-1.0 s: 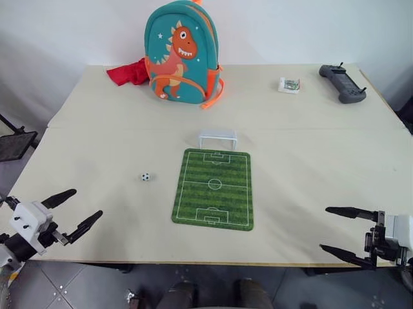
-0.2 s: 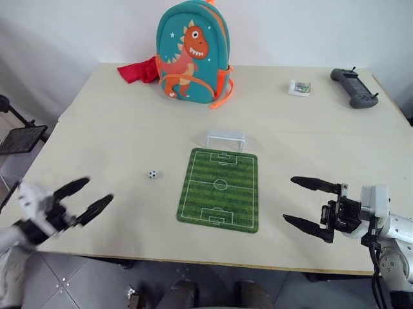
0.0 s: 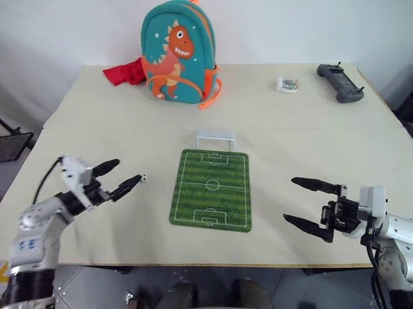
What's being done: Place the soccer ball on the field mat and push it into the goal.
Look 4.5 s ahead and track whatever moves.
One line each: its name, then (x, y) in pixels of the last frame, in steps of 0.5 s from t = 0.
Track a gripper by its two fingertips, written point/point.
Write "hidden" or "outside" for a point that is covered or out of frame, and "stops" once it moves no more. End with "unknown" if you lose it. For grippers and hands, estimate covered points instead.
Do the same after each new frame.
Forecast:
small soccer ball: (143, 178) (141, 178) (145, 178) (210, 214) (214, 216) (214, 215) (212, 214) hidden hidden hidden
left gripper: (119, 161)/(141, 176) (145, 168)/(164, 182) (152, 172)/(159, 177) (223, 209)/(223, 222) (226, 211)/(226, 222) (226, 203)/(228, 226) (214, 191)/(218, 216) (211, 189)/(214, 207) (216, 177)/(218, 187) (214, 156)/(216, 159)
right gripper: (291, 180)/(283, 215) (288, 182)/(277, 214) (289, 180)/(277, 212) (305, 204)/(303, 239) (302, 208)/(299, 243) (301, 204)/(296, 239) (296, 194)/(288, 227) (297, 190)/(287, 222) stops

